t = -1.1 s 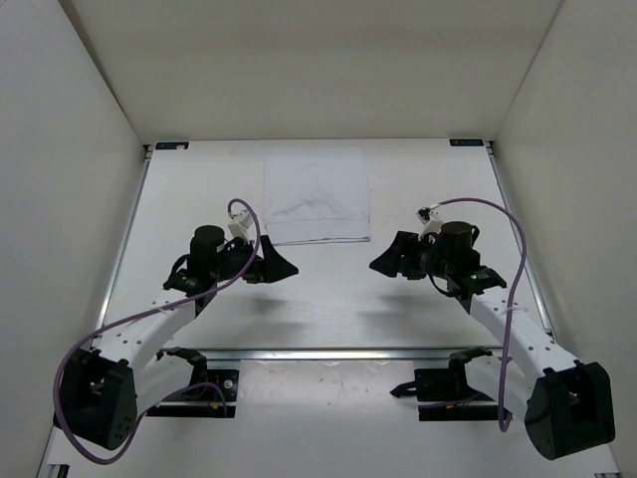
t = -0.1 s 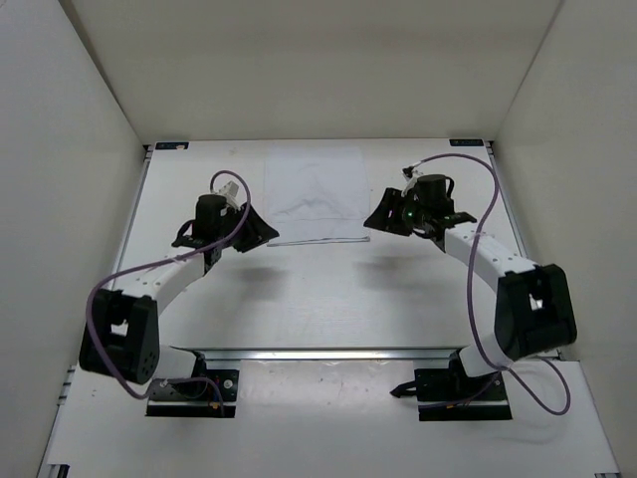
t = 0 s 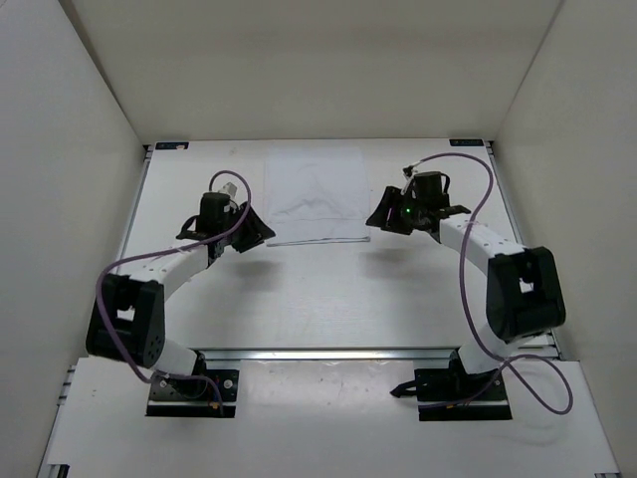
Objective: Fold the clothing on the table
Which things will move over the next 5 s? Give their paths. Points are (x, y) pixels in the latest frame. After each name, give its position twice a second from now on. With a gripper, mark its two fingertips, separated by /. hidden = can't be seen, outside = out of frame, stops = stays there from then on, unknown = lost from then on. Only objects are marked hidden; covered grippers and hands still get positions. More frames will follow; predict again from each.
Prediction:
white cloth: (317, 195) (317, 195) (320, 201) (322, 248) (322, 281) (325, 265) (328, 259) (328, 258) (328, 258) (336, 257) (326, 261)
left gripper: (276, 235)/(265, 242) (278, 237)/(267, 245) (273, 242)/(273, 245) (268, 287)/(267, 290) (263, 318)/(262, 321) (268, 270)/(266, 273) (273, 226)/(267, 232) (269, 250)/(260, 257) (272, 268)/(265, 274) (284, 276)/(283, 279) (296, 284)/(295, 287)
right gripper: (365, 224)/(380, 229) (363, 233)/(376, 238) (367, 240)/(370, 243) (375, 288)/(377, 291) (380, 328)/(382, 331) (386, 283)/(389, 286) (386, 225)/(396, 230) (388, 266)/(400, 274) (379, 281)/(389, 288) (389, 277)/(394, 281) (367, 235)/(369, 238)

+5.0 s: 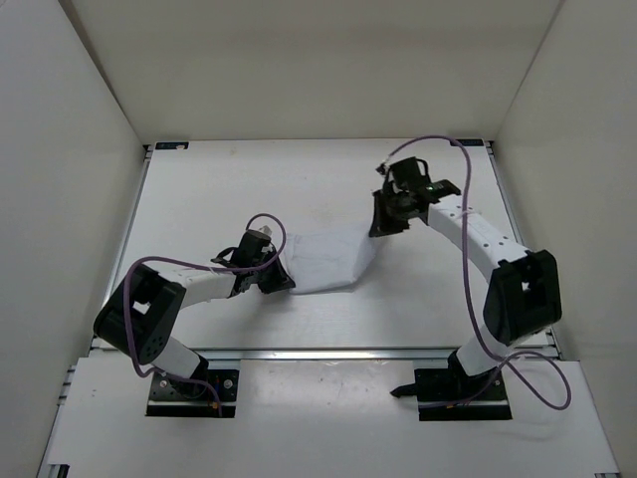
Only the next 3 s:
left gripper: (296, 284)/(295, 287) (297, 284)/(296, 287) (286, 282)/(282, 286) (275, 279)/(268, 285) (266, 275)/(259, 279) (275, 276)/(259, 260) (287, 276)/(259, 236)
right gripper: (369, 234)/(371, 237) (305, 269)/(308, 271) (309, 259)/(317, 261) (315, 249)/(327, 251) (299, 270)/(309, 273) (324, 267)/(335, 270) (357, 252)/(370, 258)

